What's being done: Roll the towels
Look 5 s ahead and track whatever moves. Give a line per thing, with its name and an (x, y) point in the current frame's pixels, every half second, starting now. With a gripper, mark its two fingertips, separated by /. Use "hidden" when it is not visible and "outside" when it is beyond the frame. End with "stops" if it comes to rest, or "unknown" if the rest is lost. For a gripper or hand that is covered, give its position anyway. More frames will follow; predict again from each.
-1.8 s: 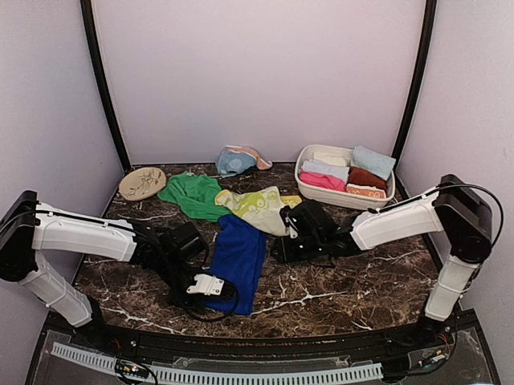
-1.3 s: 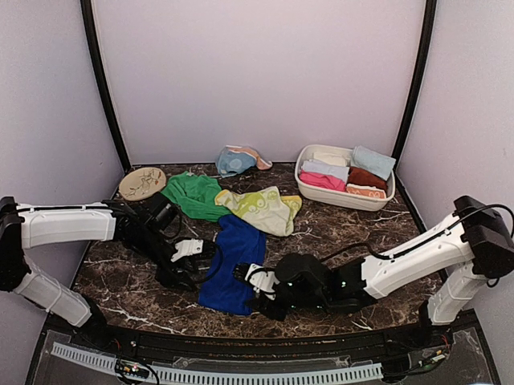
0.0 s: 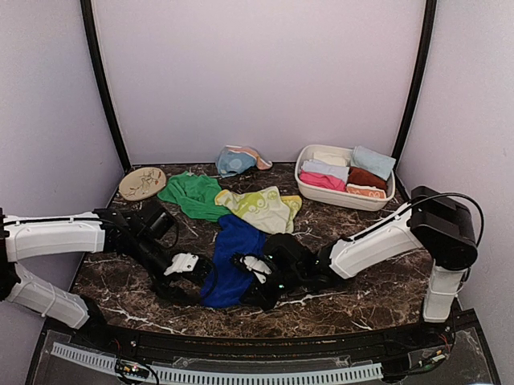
robot's left gripper: (203, 285)/(194, 305) (216, 293)/(208, 310) (214, 298)/(208, 315) (212, 301)/(212, 302) (210, 305)/(209, 306) (205, 310)/(205, 310) (205, 307)/(204, 308) (204, 275)/(201, 290) (218, 287)/(213, 300) (214, 292)/(208, 305) (222, 289)/(218, 298)
robot's right gripper: (241, 301)/(242, 300) (239, 304)/(239, 304) (240, 302)/(240, 302) (251, 296)/(259, 292) (256, 295)/(264, 279) (234, 320)/(239, 303) (232, 312)/(233, 309) (238, 302)/(239, 302) stops

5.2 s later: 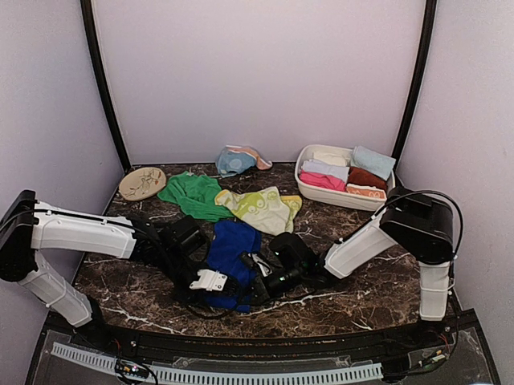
dark blue towel: (231, 265) (231, 265) (233, 264) (224, 273) (221, 272) (220, 269) (220, 268) (220, 267) (221, 266) stops
robot's left gripper: (216, 296)/(210, 311) (215, 294)/(211, 307) (213, 297)/(213, 300) (204, 309)/(203, 311) (205, 306)/(204, 307) (203, 301)/(203, 302) (204, 301)/(202, 303) (191, 272)/(190, 285) (199, 280)/(193, 298) (208, 284)/(204, 298) (205, 288)/(204, 291)
robot's right gripper: (239, 303)/(240, 303) (239, 303)/(240, 303) (241, 294)/(250, 292) (287, 242)/(311, 239) (246, 316)/(253, 291) (225, 318)/(225, 305) (224, 312)/(224, 304) (227, 303)/(228, 302) (228, 298)/(228, 297) (230, 296)/(231, 297) (234, 288)/(241, 288)

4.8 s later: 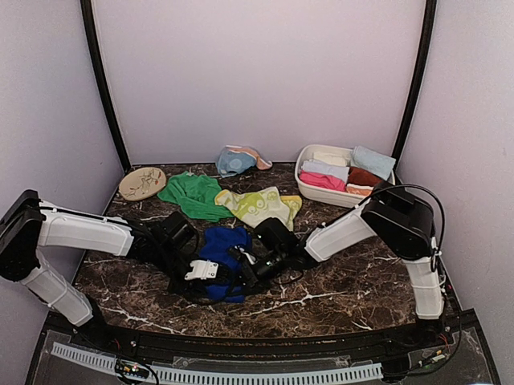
dark blue towel: (224, 265) (222, 263) (218, 268) (216, 269) (216, 268) (216, 267) (218, 266) (220, 266) (220, 266) (217, 270) (214, 277)
robot's left gripper: (206, 289)/(205, 292) (205, 289)/(204, 291) (201, 297)/(200, 298) (200, 297)/(200, 298) (191, 282)/(190, 290) (187, 268)/(186, 279) (199, 280)/(194, 298) (204, 280)/(201, 294) (207, 283)/(207, 285) (200, 297)/(199, 298) (200, 295)/(200, 296)
robot's right gripper: (229, 295)/(231, 295) (258, 274)/(283, 259) (245, 307)/(255, 276) (223, 313)/(221, 295) (219, 300)/(219, 297) (219, 294)/(220, 292) (219, 292)/(220, 292) (220, 292)/(221, 292) (232, 278)/(239, 277) (281, 220)/(307, 212) (234, 307)/(241, 275)

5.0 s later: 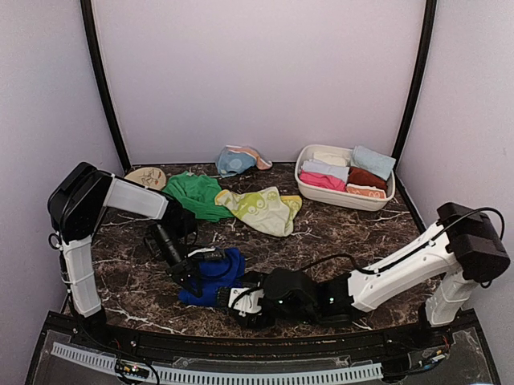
dark blue towel: (214, 278) (214, 278) (211, 274) (212, 272) (213, 270) (216, 270) (217, 272) (216, 279) (216, 274) (212, 269) (204, 271)
robot's left gripper: (200, 295)/(200, 296) (200, 294)/(199, 295) (197, 282)/(196, 289) (159, 210)/(172, 235) (191, 265)/(186, 289) (204, 278)/(203, 280) (206, 283)/(206, 284) (209, 287)/(209, 287) (208, 283)/(208, 283) (208, 280)/(208, 281) (186, 250)/(186, 259)
robot's right gripper: (231, 311)/(236, 280) (218, 312)/(217, 294) (215, 298)/(215, 295) (216, 294)/(217, 291) (219, 286)/(220, 285) (220, 284)/(221, 284) (243, 280)/(260, 270) (275, 250)/(299, 233) (235, 313)/(236, 285) (221, 292)/(221, 276) (211, 287)/(211, 281)

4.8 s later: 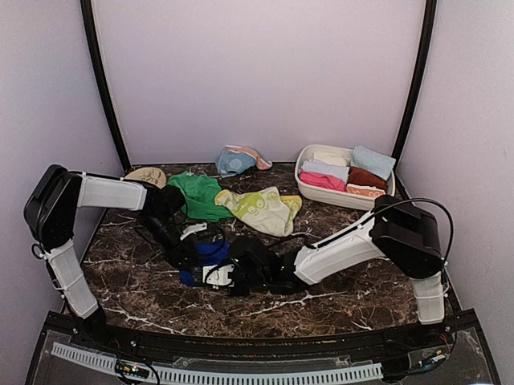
dark blue towel: (206, 264) (201, 285) (200, 280) (200, 280) (204, 278) (203, 276) (201, 273) (199, 271) (201, 271) (204, 273) (235, 247)
robot's left gripper: (199, 266)/(199, 273) (176, 249)/(175, 262) (184, 273)/(181, 288) (190, 282)/(190, 285) (196, 280)/(196, 282) (197, 279)/(197, 281) (198, 278)/(197, 280) (178, 239)/(179, 254) (182, 259)/(178, 281) (200, 264)/(196, 287) (203, 261)/(200, 281)
robot's right gripper: (214, 281)/(214, 275) (207, 297)/(207, 293) (205, 291)/(207, 289) (207, 288)/(209, 287) (243, 295)/(257, 278) (226, 312)/(226, 284) (208, 293)/(205, 280) (201, 282)/(202, 277) (202, 278)/(203, 275) (206, 276)/(207, 275) (208, 277)/(210, 277)

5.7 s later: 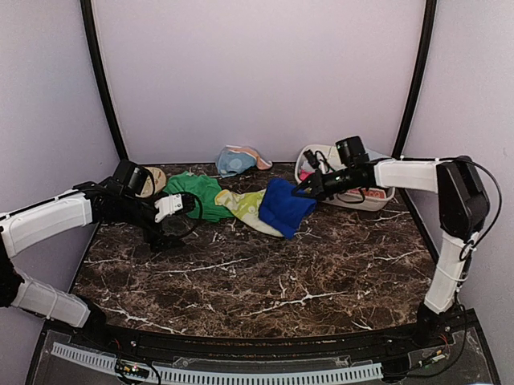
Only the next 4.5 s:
dark blue towel: (285, 207) (374, 142) (383, 143) (371, 150) (368, 160) (365, 170) (364, 176) stops
robot's left gripper: (179, 214)/(184, 245) (171, 217)/(179, 244) (169, 219)/(177, 244) (165, 220)/(174, 244) (163, 224)/(173, 246) (163, 227)/(173, 248) (164, 228)/(174, 249) (156, 219)/(168, 238) (130, 207)/(152, 219) (133, 209)/(156, 218)
robot's right gripper: (293, 194)/(295, 195) (379, 132)/(382, 132) (386, 140)/(390, 139) (375, 144)/(377, 141) (368, 150)/(370, 147) (358, 178)/(360, 176) (361, 180)/(377, 172) (369, 168)/(392, 160) (378, 180)/(405, 180) (400, 203)/(427, 210)

